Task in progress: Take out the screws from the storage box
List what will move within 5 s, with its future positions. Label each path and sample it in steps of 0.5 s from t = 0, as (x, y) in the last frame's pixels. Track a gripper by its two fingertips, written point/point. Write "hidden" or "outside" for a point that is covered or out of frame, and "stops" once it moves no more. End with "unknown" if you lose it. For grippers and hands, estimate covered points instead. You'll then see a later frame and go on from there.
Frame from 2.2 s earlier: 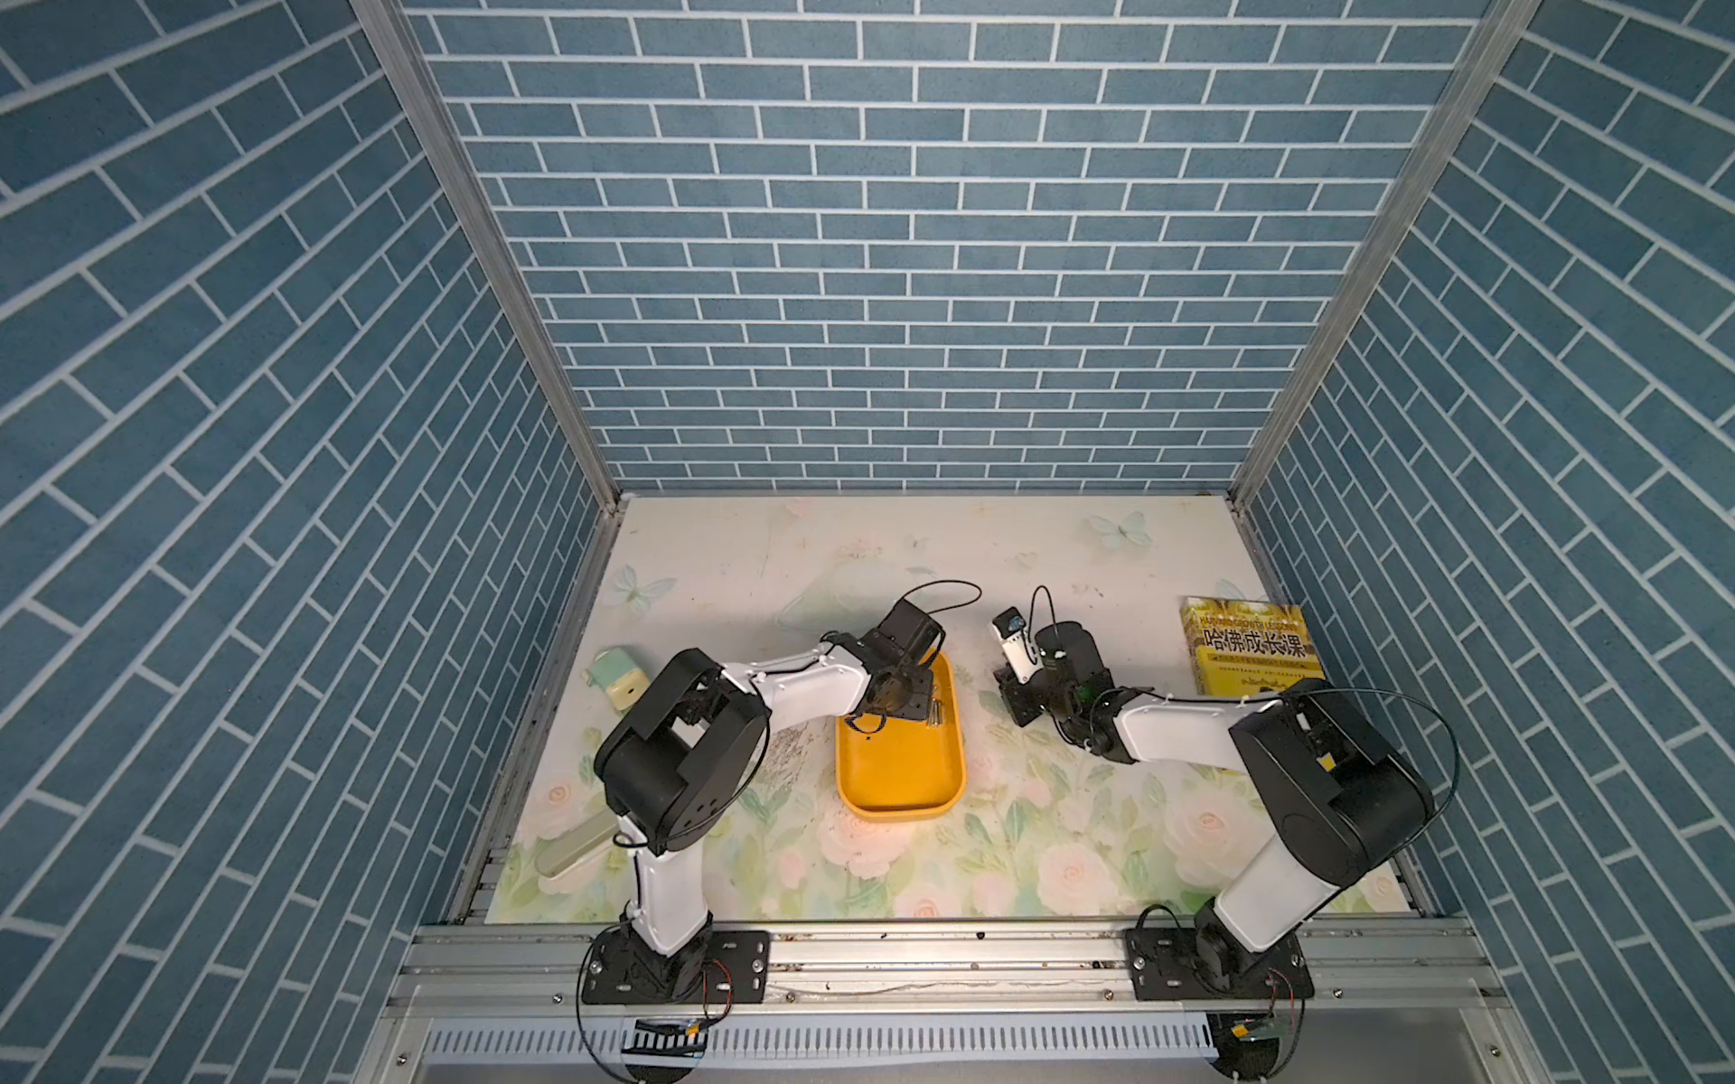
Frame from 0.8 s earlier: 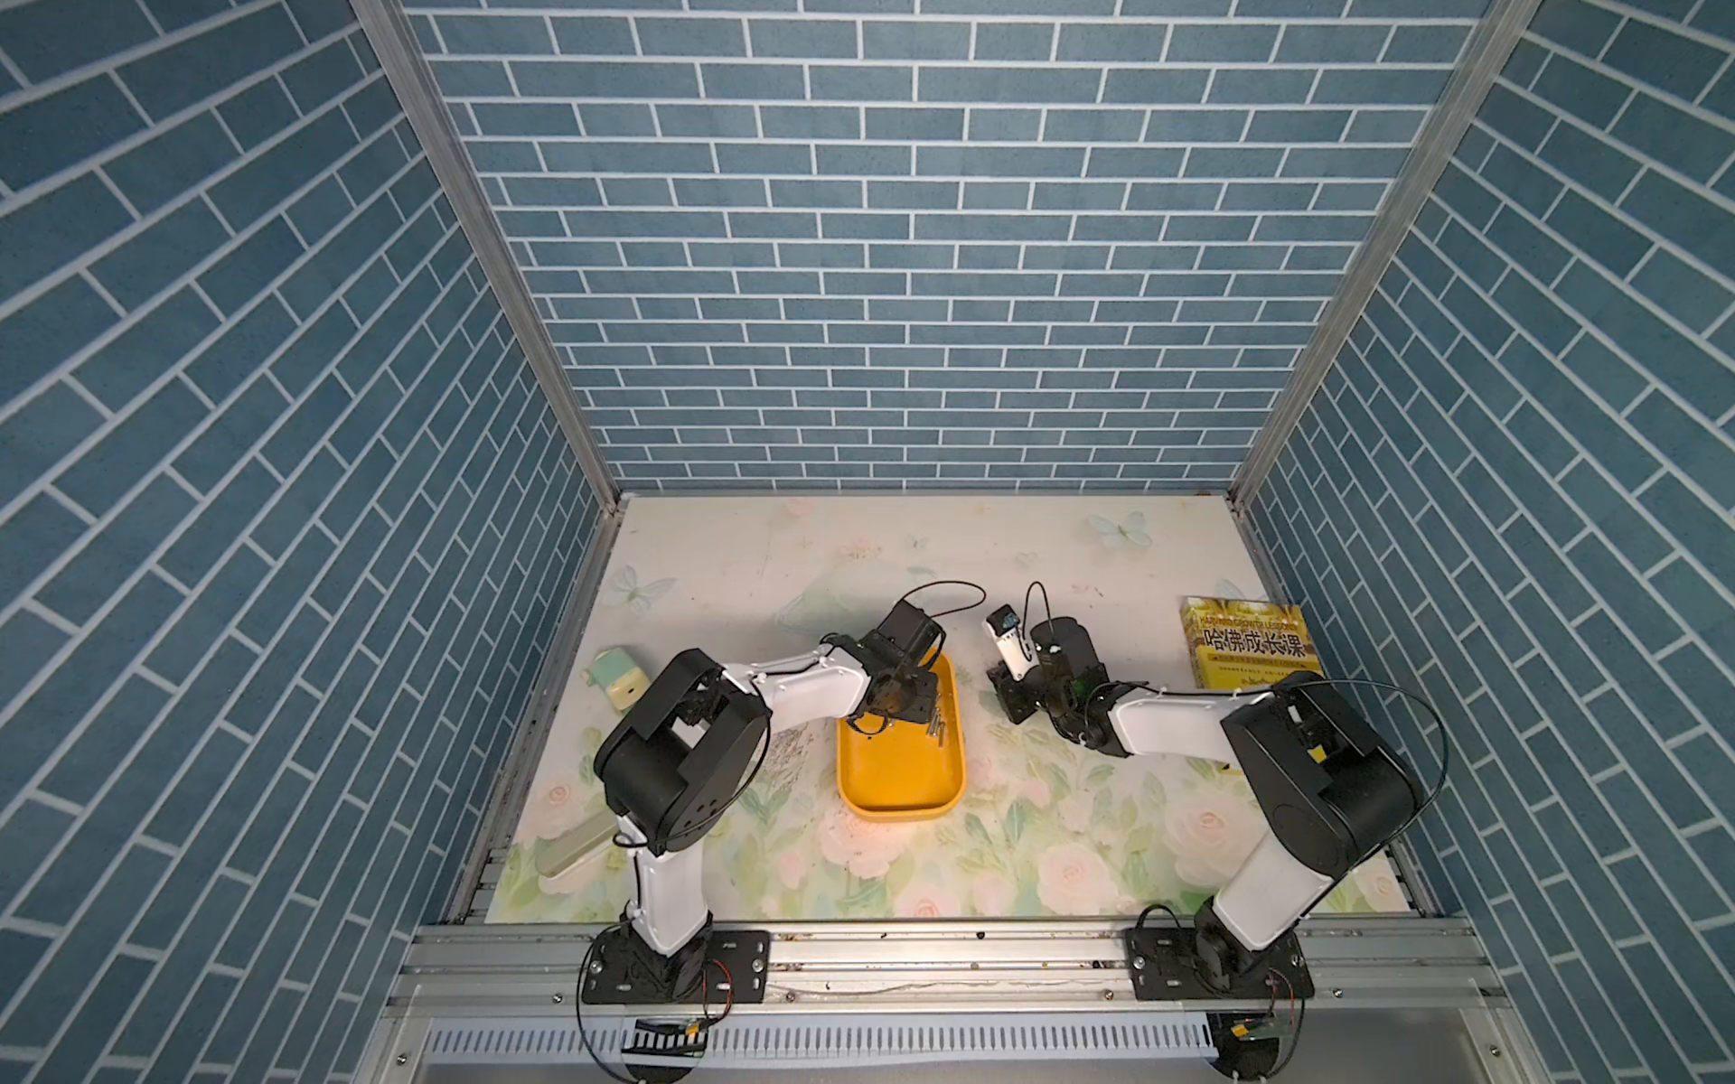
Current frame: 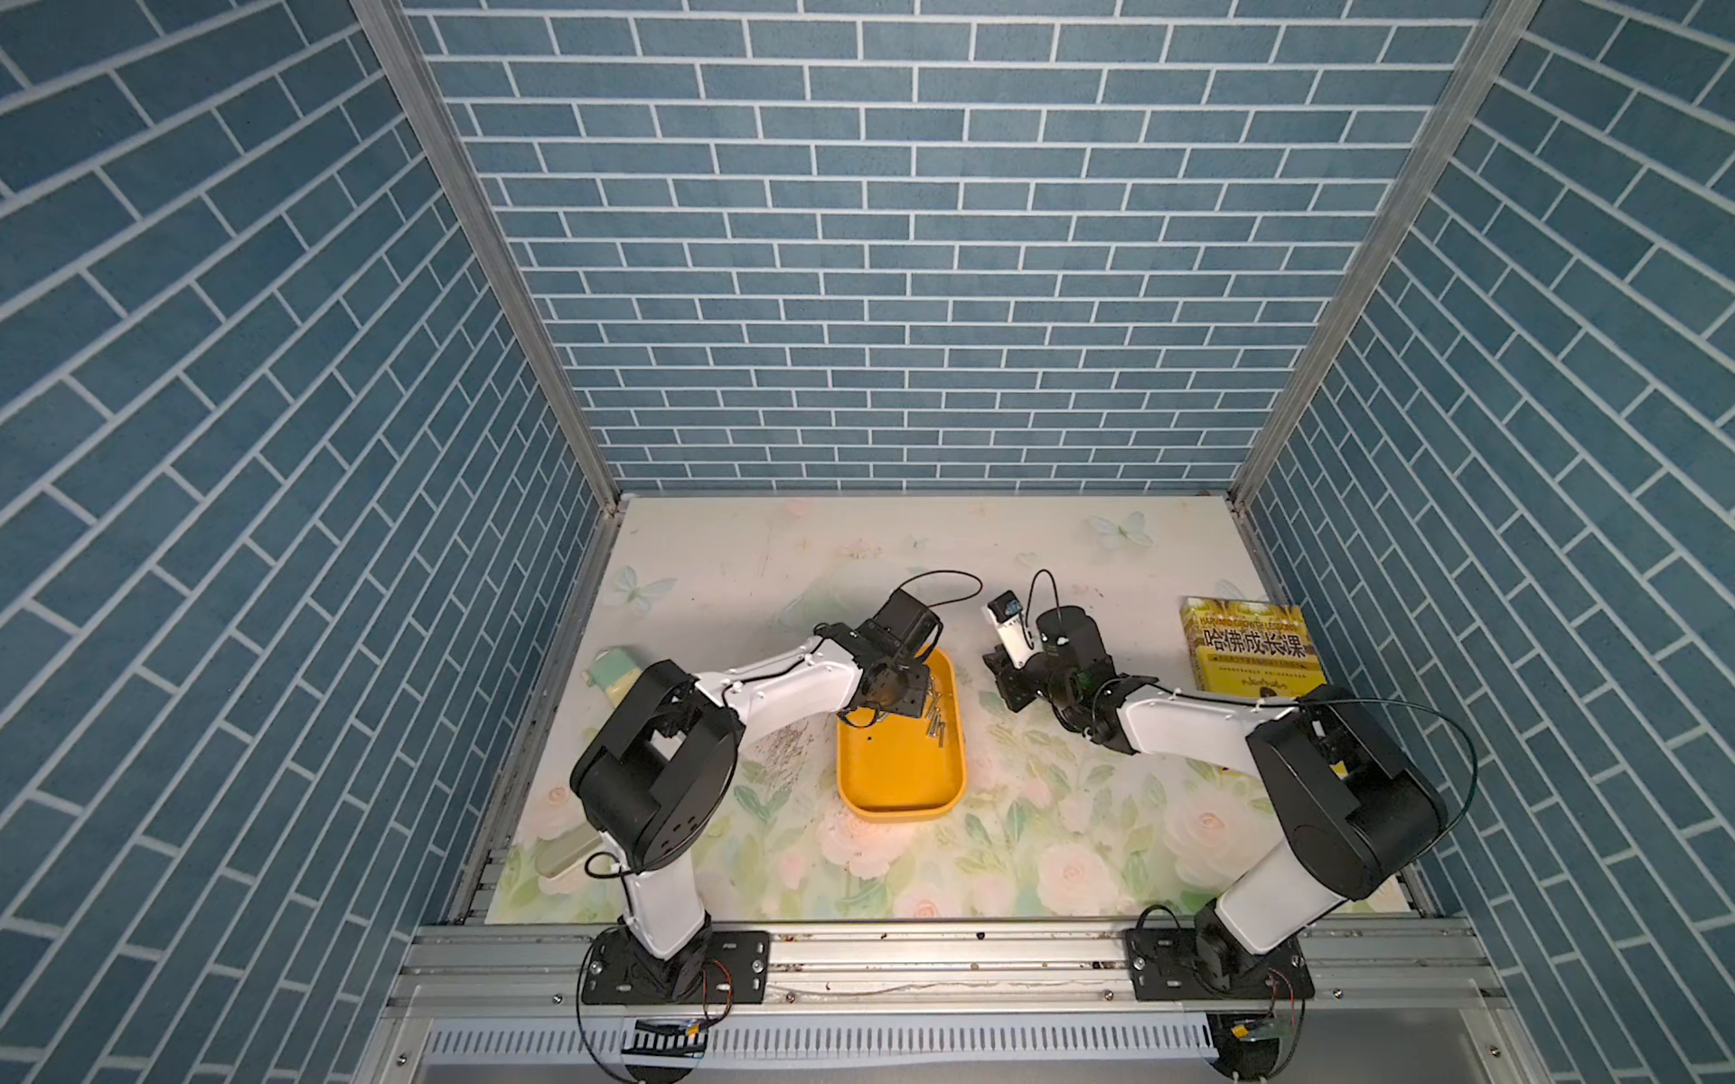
robot's left gripper: (887, 690)/(919, 697) (880, 713)/(903, 718) (888, 715)/(891, 716) (896, 680)/(899, 681) (814, 671)/(817, 670) (768, 695)/(771, 695) (752, 716)/(755, 715) (757, 708)/(768, 703) (755, 705)/(776, 696) stops
robot's right gripper: (986, 658)/(998, 651) (991, 646)/(1002, 639) (1006, 641)/(1018, 634) (973, 645)/(987, 633) (913, 661)/(925, 649) (874, 678)/(882, 659) (864, 690)/(867, 669) (860, 687)/(862, 668) (862, 684)/(865, 666) (873, 679)/(876, 665) (876, 672)/(877, 671)

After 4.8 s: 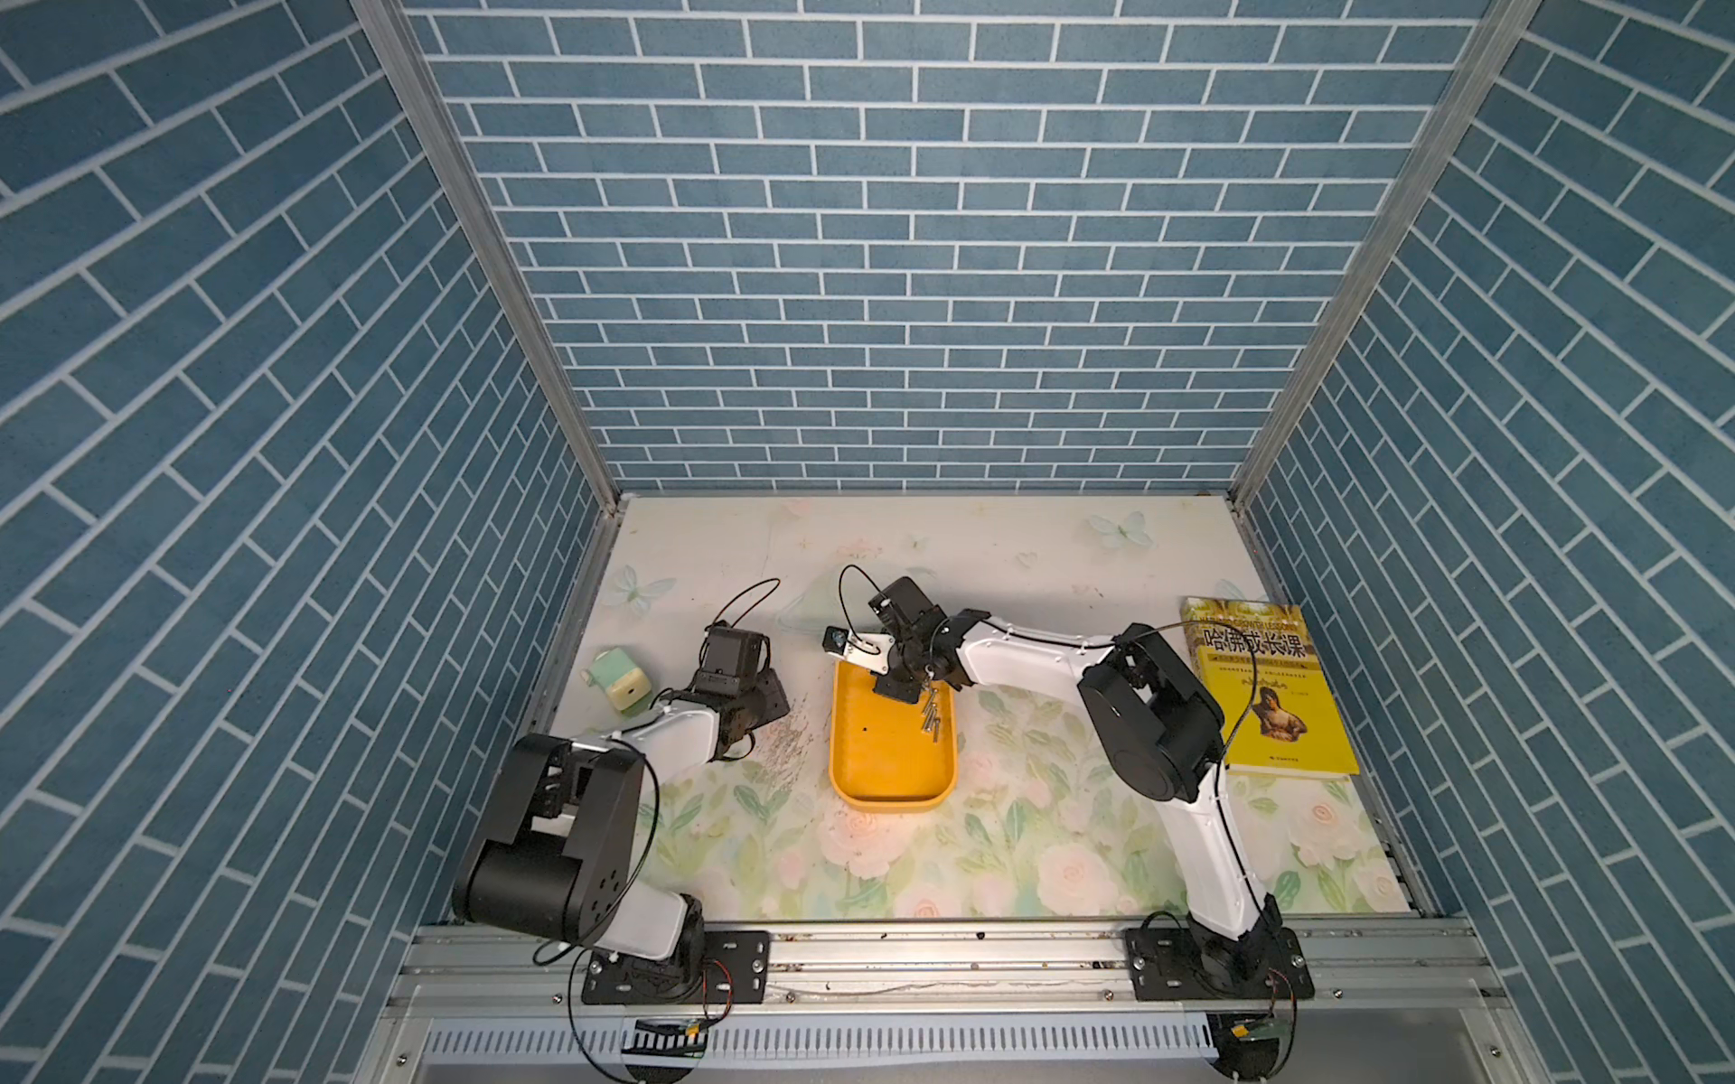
robot's left gripper: (752, 705)/(778, 693) (743, 712)/(785, 694) (741, 705)/(783, 688) (734, 708)/(789, 685) (733, 708)/(789, 685) (733, 708)/(789, 685) (732, 701)/(788, 678) (746, 690)/(803, 671) (830, 639)/(889, 633) (875, 672)/(932, 668) (881, 694)/(932, 689)
robot's right gripper: (877, 672)/(877, 671) (884, 677)/(885, 676) (877, 666)/(878, 662) (884, 684)/(888, 671) (884, 680)/(890, 667) (885, 680)/(886, 678) (888, 684)/(889, 683) (889, 646)/(889, 645) (994, 636)/(996, 635) (1028, 640)/(1030, 640) (1034, 656)/(1035, 656)

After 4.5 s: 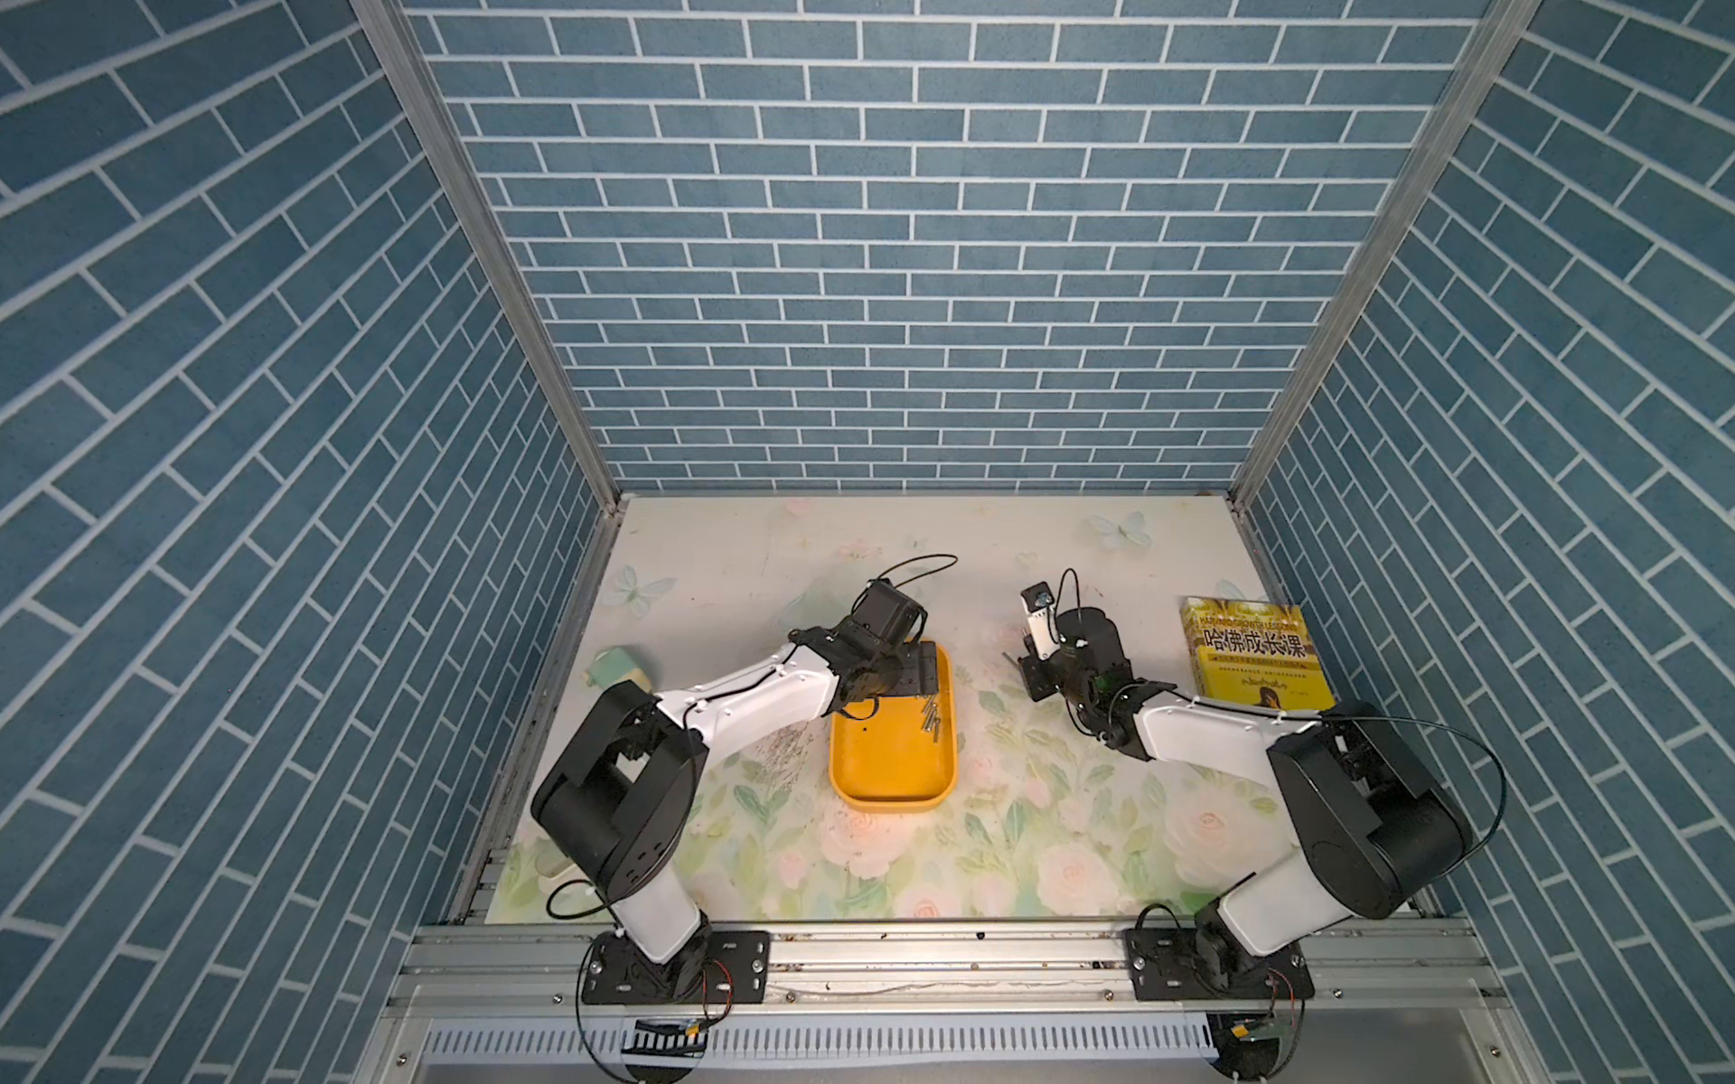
robot's left gripper: (875, 672)/(932, 668) (881, 694)/(932, 689) (881, 692)/(921, 688) (876, 692)/(910, 688) (876, 687)/(909, 682) (876, 680)/(906, 676) (872, 682)/(895, 680) (864, 683)/(902, 683) (868, 675)/(908, 673) (872, 701)/(911, 703) (865, 700)/(902, 713)

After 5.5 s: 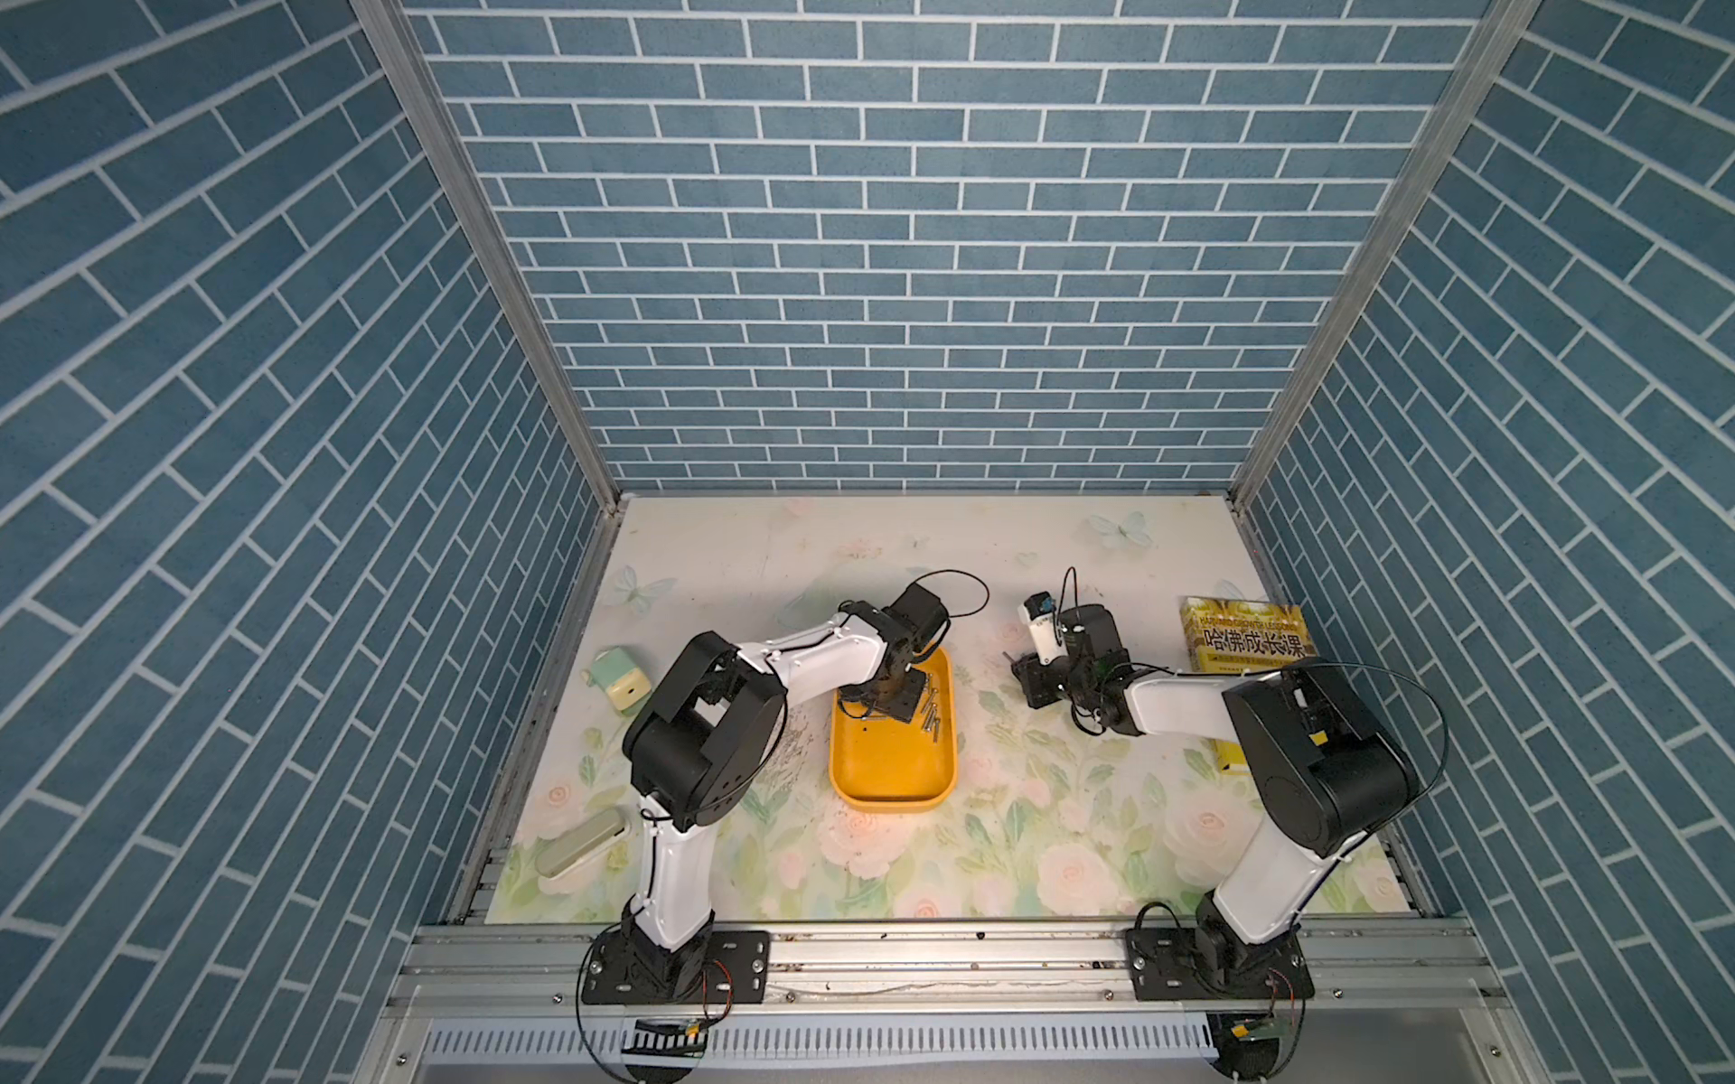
robot's left gripper: (868, 695)/(903, 709) (885, 671)/(928, 683) (877, 723)/(916, 735) (871, 741)/(909, 752) (866, 712)/(905, 717) (881, 689)/(907, 691) (881, 690)/(900, 692) (889, 688)/(893, 688) (888, 642)/(891, 642) (793, 669)/(797, 668) (791, 702)/(794, 701)
robot's right gripper: (1014, 668)/(1025, 664) (1012, 669)/(1023, 665) (1011, 670)/(1021, 666) (1009, 670)/(1020, 667) (1008, 670)/(1020, 666) (1008, 672)/(1018, 667) (1007, 671)/(1018, 667) (1007, 671)/(1019, 667) (1012, 644)/(1026, 638) (950, 629)/(963, 620) (906, 647)/(919, 638)

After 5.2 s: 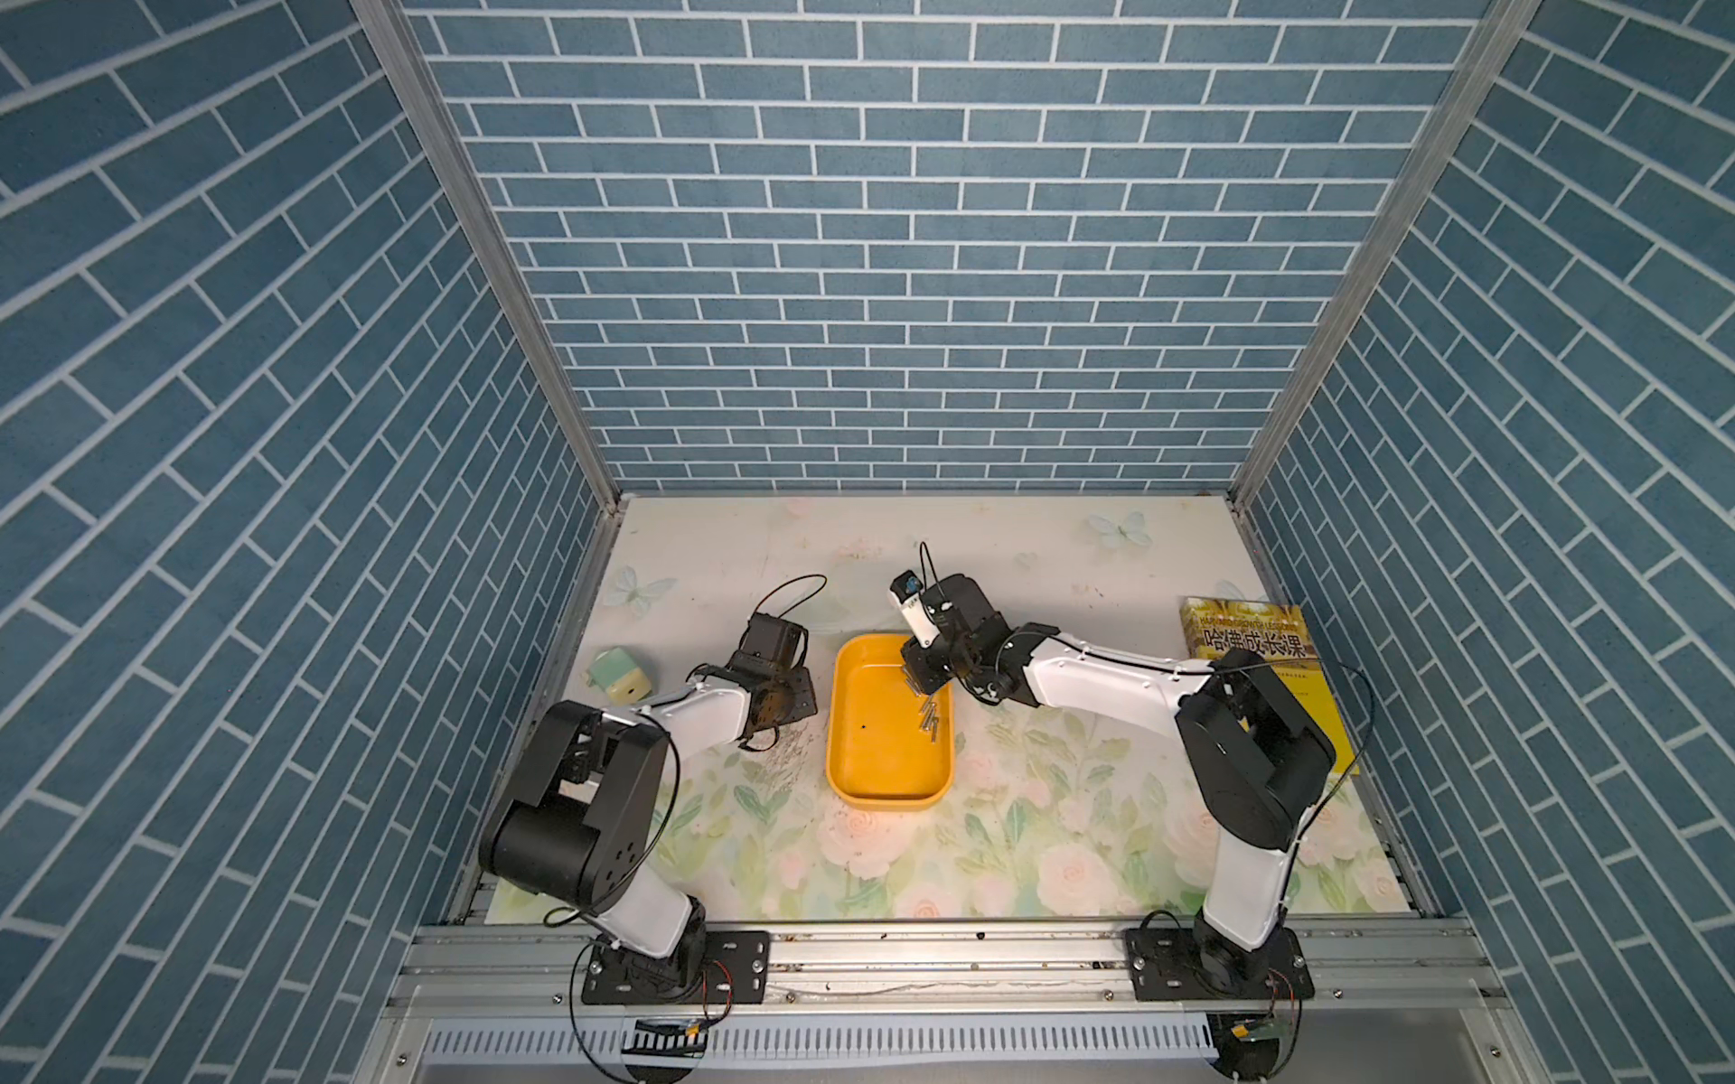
robot's left gripper: (791, 701)/(794, 700) (785, 701)/(801, 696) (779, 702)/(805, 695) (768, 695)/(804, 686) (764, 692)/(800, 682) (763, 692)/(800, 682) (760, 683)/(797, 672) (756, 675)/(794, 664) (820, 643)/(871, 640) (886, 650)/(940, 648) (887, 680)/(935, 676)
robot's right gripper: (902, 653)/(914, 645) (898, 672)/(909, 664) (898, 669)/(909, 661) (895, 668)/(906, 660) (899, 678)/(911, 669) (895, 673)/(900, 669) (879, 646)/(884, 642) (910, 613)/(916, 610) (1004, 632)/(1010, 630) (1038, 635)/(1045, 633) (1044, 641)/(1050, 639)

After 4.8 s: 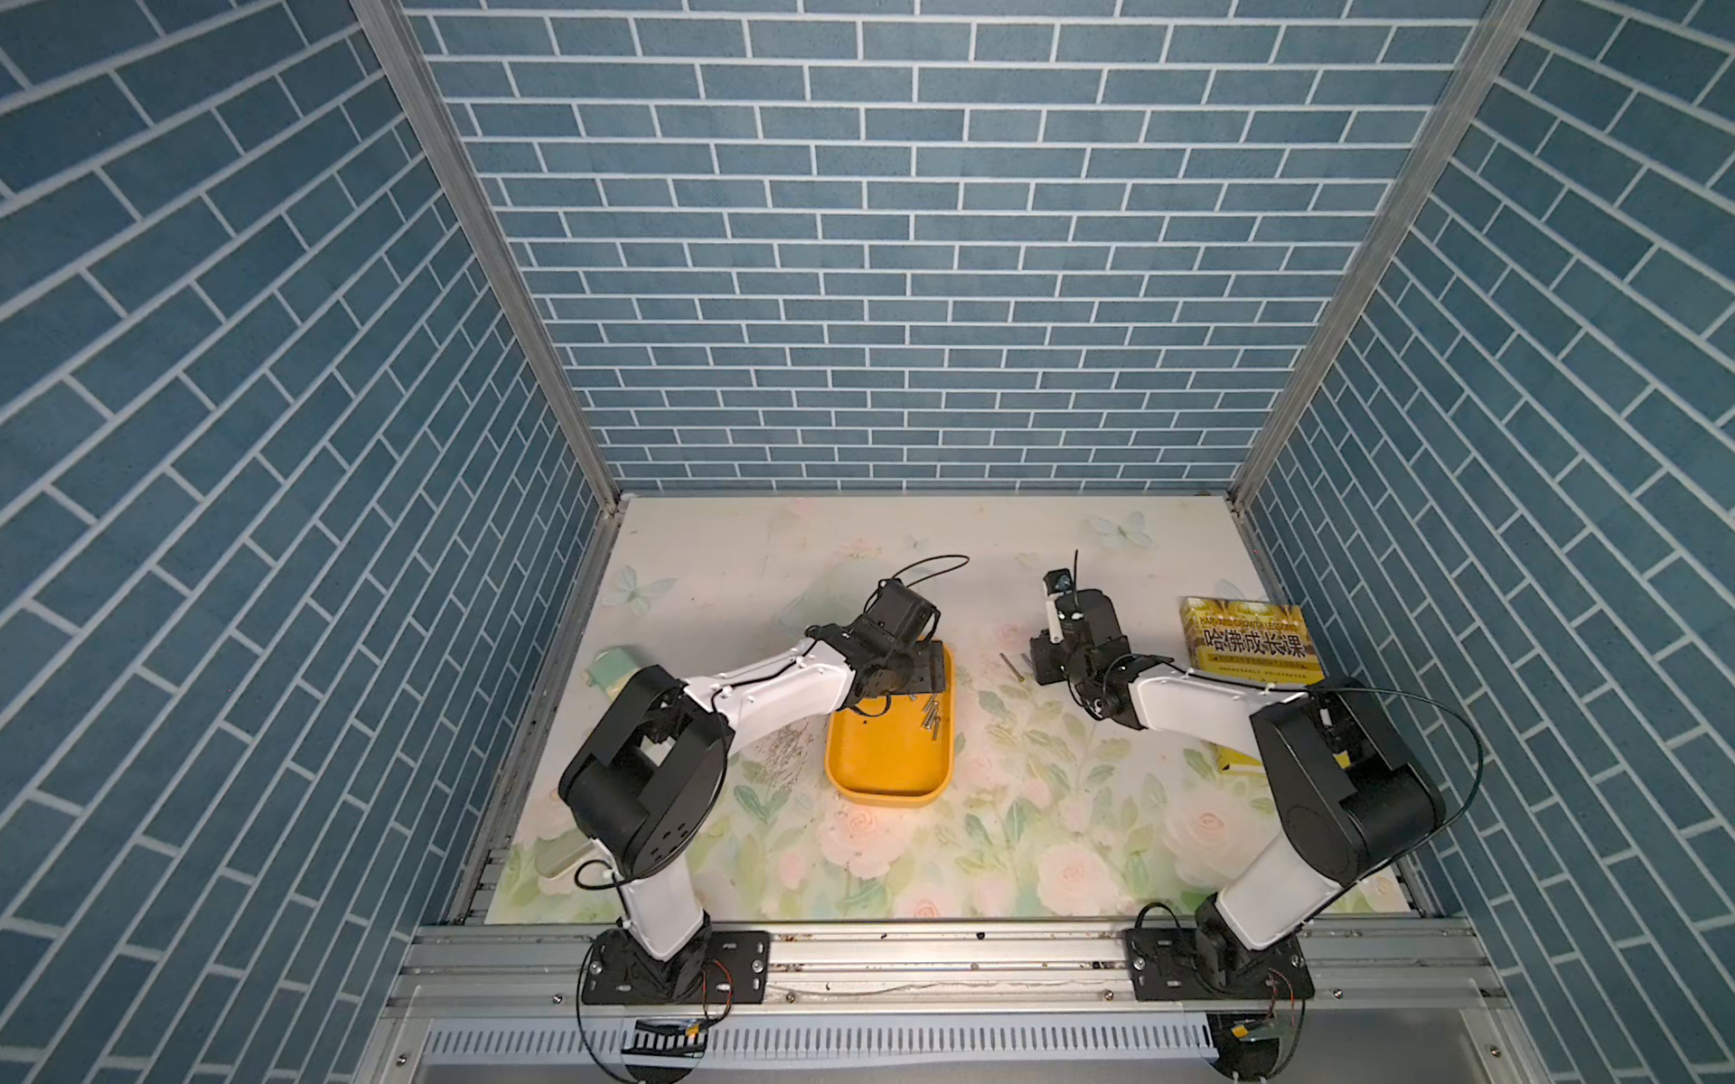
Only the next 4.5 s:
robot's left gripper: (890, 671)/(940, 668) (884, 693)/(930, 690) (884, 697)/(929, 694) (886, 692)/(923, 688) (886, 689)/(919, 688) (883, 693)/(906, 694) (877, 697)/(904, 700) (891, 707)/(892, 707) (901, 696)/(903, 696) (819, 640)/(821, 640)

